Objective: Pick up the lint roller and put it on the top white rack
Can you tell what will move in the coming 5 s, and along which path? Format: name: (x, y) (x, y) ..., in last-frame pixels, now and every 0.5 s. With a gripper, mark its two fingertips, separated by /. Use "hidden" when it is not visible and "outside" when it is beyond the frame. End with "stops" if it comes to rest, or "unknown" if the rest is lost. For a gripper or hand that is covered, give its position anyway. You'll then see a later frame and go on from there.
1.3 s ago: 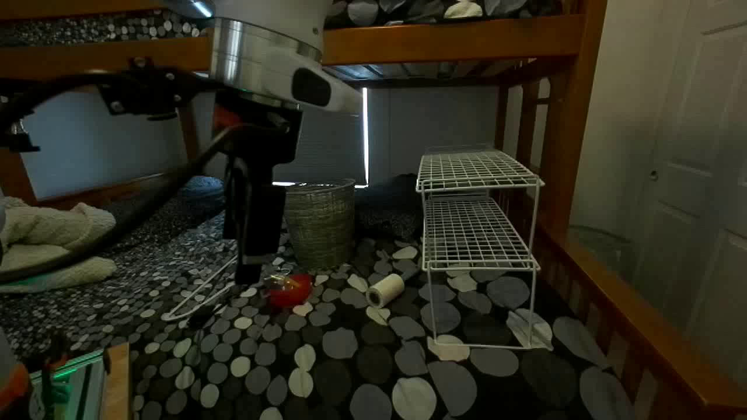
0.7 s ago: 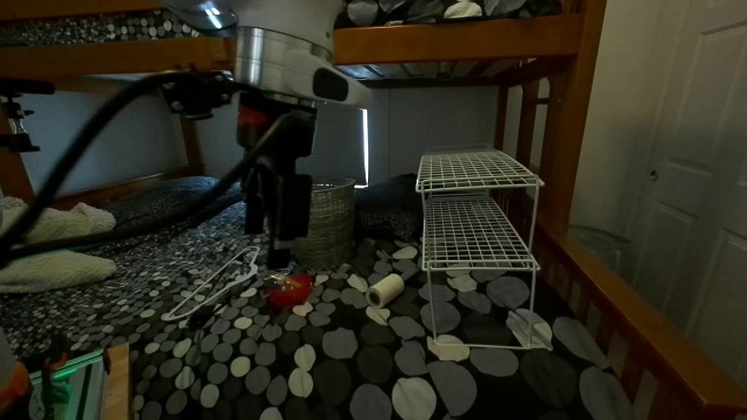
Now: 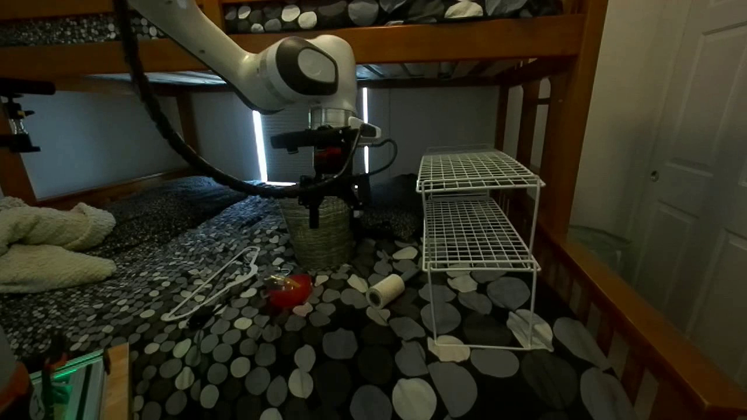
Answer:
white lint roller with blue handle: (391, 286) (391, 286) (391, 286) (391, 286) (391, 286) (388, 282) (381, 254) (382, 210) (382, 166) (396, 131) (421, 107)
gripper: (354, 229)/(316, 227) (373, 232)/(339, 231) (400, 247)/(372, 253) (400, 259)/(374, 261) (402, 285)/(379, 276) (399, 293)/(383, 285) (384, 259)/(366, 257) (369, 200)/(350, 202) (389, 150)/(369, 155) (411, 133)/(391, 132) (419, 124)/(399, 120)

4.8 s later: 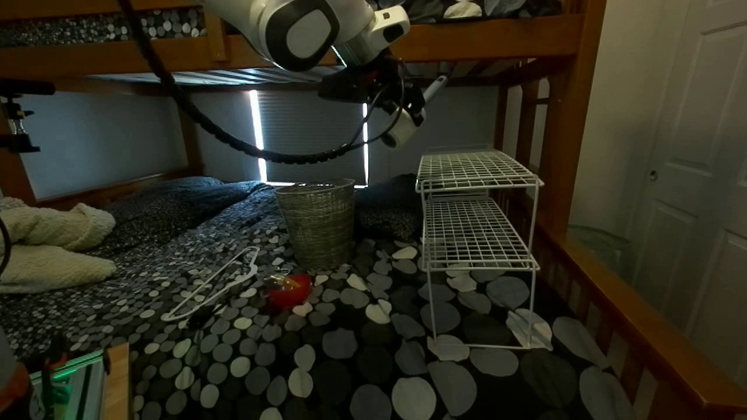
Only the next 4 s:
white lint roller with blue handle: (412, 116) (436, 98) (468, 90) (493, 127) (491, 149) (471, 140) (490, 145) (495, 162) (496, 165)
gripper: (419, 123)/(399, 121) (446, 105)/(427, 96) (465, 104)/(449, 90) (478, 143)/(473, 126) (469, 160)/(473, 144) (451, 149)/(454, 139) (473, 158)/(472, 149) (479, 169)/(478, 158) (484, 131)/(480, 122)

